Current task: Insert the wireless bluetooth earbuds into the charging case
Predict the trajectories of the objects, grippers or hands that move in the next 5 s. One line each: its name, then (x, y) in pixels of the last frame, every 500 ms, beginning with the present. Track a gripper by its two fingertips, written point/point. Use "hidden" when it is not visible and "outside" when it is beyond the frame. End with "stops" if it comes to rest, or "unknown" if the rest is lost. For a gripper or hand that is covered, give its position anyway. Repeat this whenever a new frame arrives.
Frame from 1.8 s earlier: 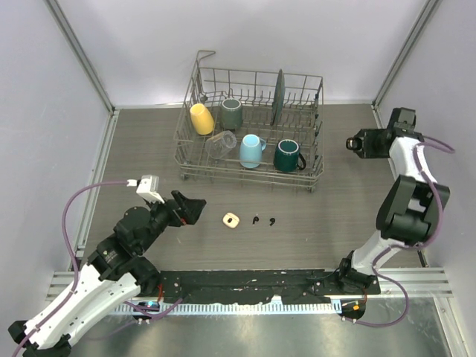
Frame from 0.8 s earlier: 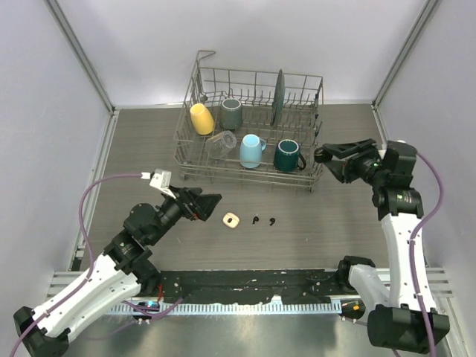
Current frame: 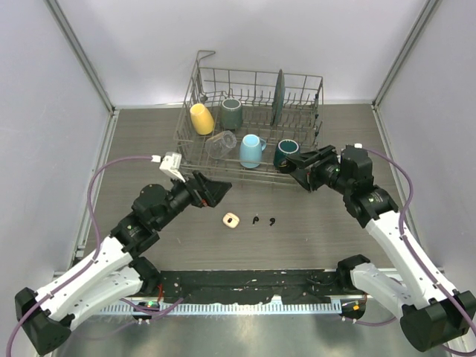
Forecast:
black charging case: (287, 165) (290, 163) (297, 160) (303, 157) (302, 158) (292, 166) (273, 174) (255, 176) (249, 177) stops
robot's left gripper: (212, 181)/(230, 183) (189, 186)/(210, 180) (176, 184)/(197, 180) (154, 185)/(180, 179) (155, 186)/(180, 181) (188, 181)/(210, 183) (215, 175)/(232, 181) (237, 175)/(249, 188) (245, 177)/(254, 187) (247, 177)/(255, 185) (252, 178)/(255, 181)
robot's right gripper: (287, 158)/(289, 170) (291, 156)/(293, 168) (297, 154)/(300, 167) (304, 148)/(308, 162) (300, 148)/(305, 161) (292, 159)/(296, 171) (274, 165)/(275, 178) (253, 168)/(255, 180) (250, 168)/(251, 180) stops

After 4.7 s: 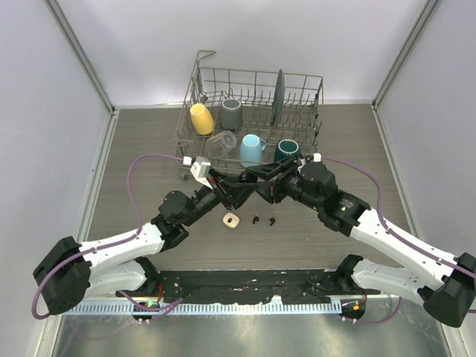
black charging case: (248, 177) (248, 177) (248, 177) (248, 177) (239, 184) (236, 190) (236, 191) (234, 192) stops
robot's left gripper: (251, 177)/(257, 184) (251, 178)/(255, 181) (251, 177)/(256, 181) (252, 176)/(256, 179) (245, 185)/(249, 190) (240, 191)/(243, 196) (242, 190)/(245, 195) (238, 190)/(241, 195) (236, 186)/(242, 196) (236, 188)/(242, 196) (234, 192)/(237, 198)
robot's right gripper: (248, 170)/(249, 183) (248, 170)/(249, 183) (248, 171)/(250, 183) (248, 171)/(250, 184) (246, 175)/(250, 187) (237, 183)/(242, 192) (236, 186)/(239, 195) (235, 187)/(237, 196) stops

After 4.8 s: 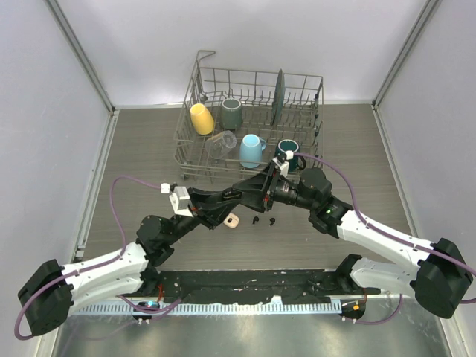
robot's right gripper: (233, 188)/(234, 198) (233, 188)/(233, 198) (232, 189)/(232, 199) (232, 190)/(232, 199) (233, 188)/(235, 196) (233, 189)/(237, 196) (234, 190)/(237, 198) (235, 190)/(237, 199) (236, 188)/(240, 198) (247, 189)/(252, 195) (243, 187)/(250, 189)

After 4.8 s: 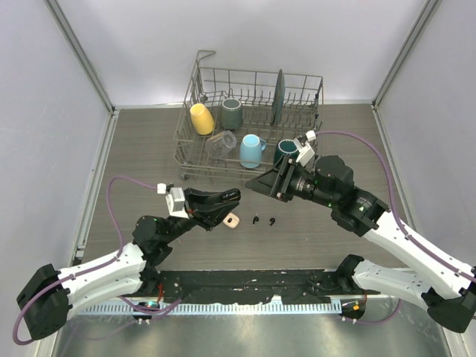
black charging case: (231, 196) (233, 194) (234, 193) (233, 192) (232, 193) (231, 197) (227, 198) (225, 197) (221, 198) (216, 198) (215, 198)
robot's left gripper: (234, 194)/(237, 200) (237, 193)/(240, 199) (238, 193)/(241, 199) (239, 193)/(242, 200) (237, 195)/(240, 201) (237, 200)/(240, 207) (231, 199)/(234, 206) (230, 198)/(233, 205) (227, 199)/(230, 205) (222, 199)/(226, 206) (221, 200)/(224, 207)
robot's right gripper: (247, 184)/(253, 187) (240, 194)/(248, 195) (239, 196)/(247, 197) (236, 194)/(243, 196) (234, 193)/(241, 196) (235, 188)/(242, 191) (257, 179)/(266, 182) (278, 208)/(289, 212) (277, 214)/(287, 217) (273, 217)/(282, 220) (270, 219)/(279, 221)

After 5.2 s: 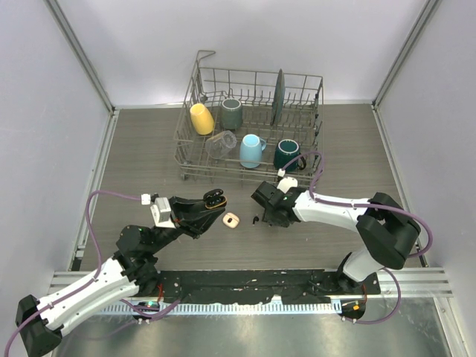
robot's right gripper: (269, 219)/(279, 221) (271, 218)/(278, 220) (272, 219)/(277, 220) (272, 226)/(276, 226) (272, 232)/(279, 231) (267, 228)/(283, 229) (271, 208)/(287, 212) (274, 211)/(296, 217) (270, 219)/(286, 222) (270, 225)/(282, 227) (270, 228)/(280, 229)

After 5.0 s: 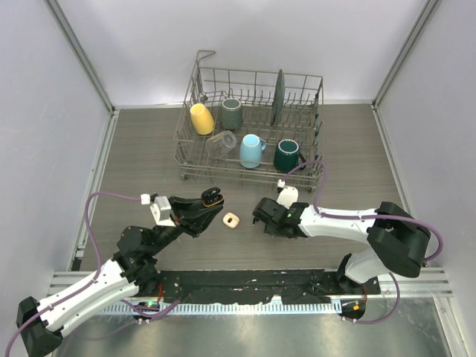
black charging case: (212, 197) (212, 197) (212, 197) (212, 198) (211, 198) (211, 198) (213, 197) (216, 197) (220, 201) stops
robot's left gripper: (218, 199)/(222, 205) (218, 199)/(221, 204) (218, 199)/(221, 205) (217, 199)/(221, 205) (218, 200)/(221, 205) (218, 199)/(221, 205) (218, 199)/(222, 205) (222, 200)/(225, 205) (227, 204)/(230, 210) stops
robot's right gripper: (270, 228)/(279, 229) (271, 226)/(279, 228) (272, 226)/(278, 227) (272, 226)/(278, 227) (270, 226)/(277, 227) (272, 226)/(277, 226) (268, 212)/(273, 212) (257, 196)/(262, 194) (234, 189)/(240, 186) (224, 195)/(229, 191) (225, 196)/(230, 192)

